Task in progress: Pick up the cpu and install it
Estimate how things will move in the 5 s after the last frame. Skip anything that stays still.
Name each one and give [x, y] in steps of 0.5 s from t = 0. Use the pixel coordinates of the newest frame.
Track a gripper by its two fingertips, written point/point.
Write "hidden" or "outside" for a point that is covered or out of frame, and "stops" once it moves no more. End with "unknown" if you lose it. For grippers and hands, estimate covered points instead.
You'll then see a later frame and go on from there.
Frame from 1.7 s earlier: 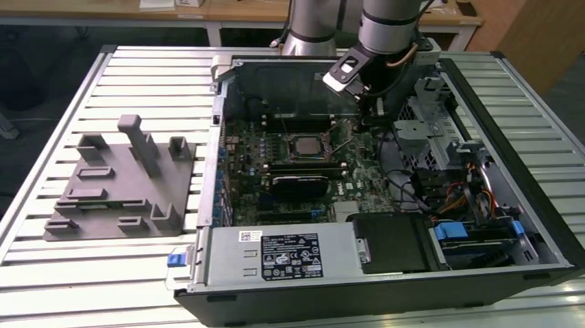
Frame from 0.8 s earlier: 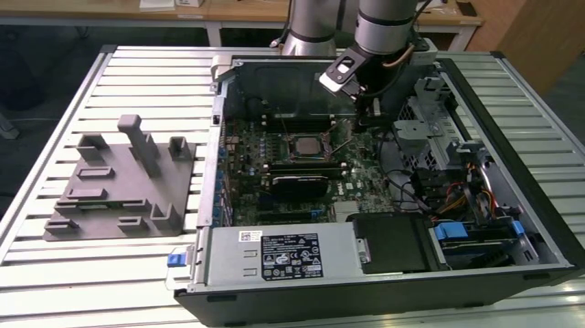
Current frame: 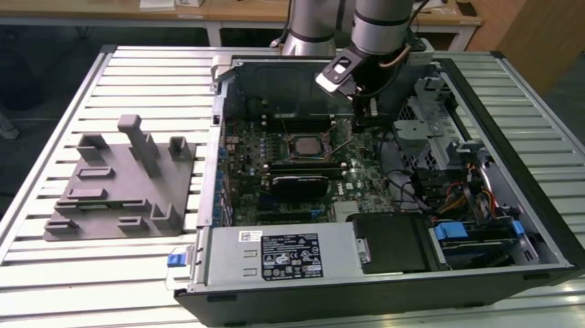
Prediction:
metal CPU socket lever: [342, 147] [340, 146] [338, 145] [337, 145] [335, 144] [332, 143] [330, 143] [328, 143] [326, 143] stops
gripper: [356, 135]/[356, 135] [354, 135]/[354, 135] [349, 136]/[349, 135] [346, 136]/[346, 136] [342, 136]/[342, 136] [339, 136]/[339, 136] [335, 137]/[335, 137] [330, 138]/[330, 137] [326, 138]/[326, 138] [323, 139]/[323, 139] [320, 140]/[320, 140]

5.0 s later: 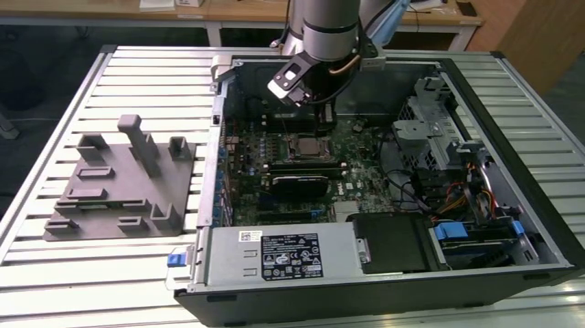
gripper: [320, 140]/[320, 140] [317, 141]/[317, 141] [314, 143]/[314, 142] [312, 144]/[312, 144] stops

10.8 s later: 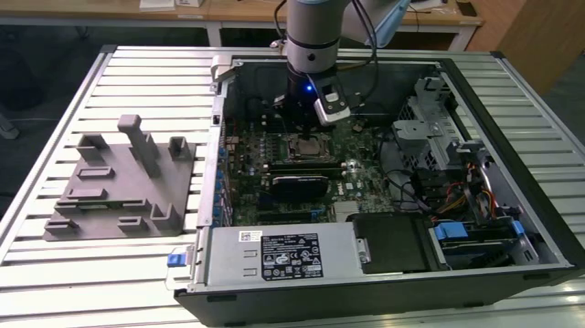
metal CPU socket lever: [316, 147] [316, 148] [315, 149] [314, 150] [312, 152] [311, 154] stops
gripper: [307, 141]/[306, 141] [307, 143]/[306, 143] [306, 145]/[305, 145] [302, 146]/[301, 146] [298, 147]/[298, 147] stops

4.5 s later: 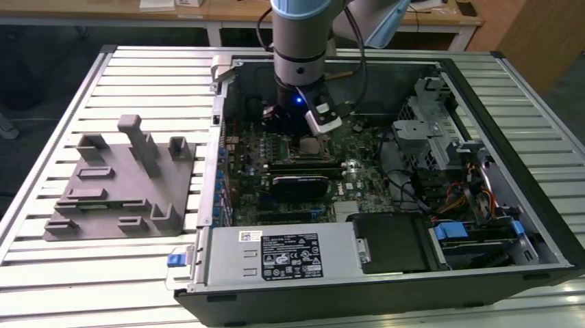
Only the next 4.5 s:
gripper: [297, 150]/[297, 150] [297, 150]/[297, 150] [298, 150]/[297, 150] [298, 149]/[297, 149] [298, 147]/[298, 147] [298, 144]/[298, 144] [298, 142]/[298, 142] [302, 142]/[302, 142] [310, 142]/[310, 142] [313, 142]/[312, 142]

